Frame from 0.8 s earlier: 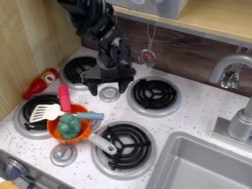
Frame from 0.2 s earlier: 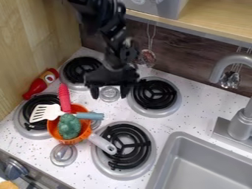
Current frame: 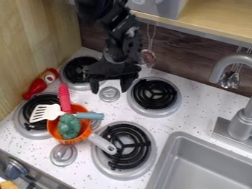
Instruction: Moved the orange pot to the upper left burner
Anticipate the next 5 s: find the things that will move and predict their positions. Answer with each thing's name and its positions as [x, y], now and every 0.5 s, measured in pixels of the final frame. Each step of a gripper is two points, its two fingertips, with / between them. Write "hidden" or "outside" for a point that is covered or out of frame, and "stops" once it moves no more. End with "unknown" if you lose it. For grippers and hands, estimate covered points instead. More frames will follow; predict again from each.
orange pot with gray handle: [76, 128] [76, 128] [76, 128] [76, 128] [76, 128] [76, 128] [76, 127] [80, 125] [85, 119] [91, 109] [96, 99]
white spatula with blue handle: [63, 114] [63, 114] [63, 114] [63, 114] [63, 114] [63, 114] [64, 112] [70, 108] [81, 101] [89, 92] [96, 84]
green toy broccoli: [69, 126] [69, 126] [69, 126] [69, 126] [69, 126] [69, 126] [70, 125] [75, 121] [81, 114] [87, 104] [92, 94]
utensil with ribbed red handle: [65, 103] [65, 103] [65, 103] [65, 103] [65, 103] [65, 103] [67, 101] [75, 99] [86, 95] hidden hidden
black robot gripper: [95, 93]/[124, 92] [90, 125]/[117, 114] [88, 147]/[113, 130] [89, 154]/[113, 137] [90, 161]/[113, 143] [93, 159]/[110, 143] [97, 155]/[109, 144] [98, 154]/[109, 145] [98, 150]/[109, 142] [98, 137]/[111, 131] [100, 125]/[115, 120]

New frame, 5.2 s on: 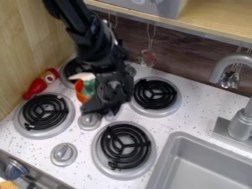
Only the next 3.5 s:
orange pot with gray handle: [96, 93] [94, 78] [91, 71] [88, 67] [87, 66] stops
white spatula with blue handle: [96, 78] [95, 63] [92, 58] [90, 60] [89, 60] stops
green toy broccoli: [93, 88] [91, 73] hidden hidden hidden hidden hidden hidden
black robot gripper: [100, 119]/[115, 114] [94, 102]/[109, 97] [88, 95]/[102, 92] [84, 91]/[97, 89] [77, 92]/[95, 88] [74, 92]/[96, 87] [75, 91]/[98, 86] [76, 91]/[100, 85]

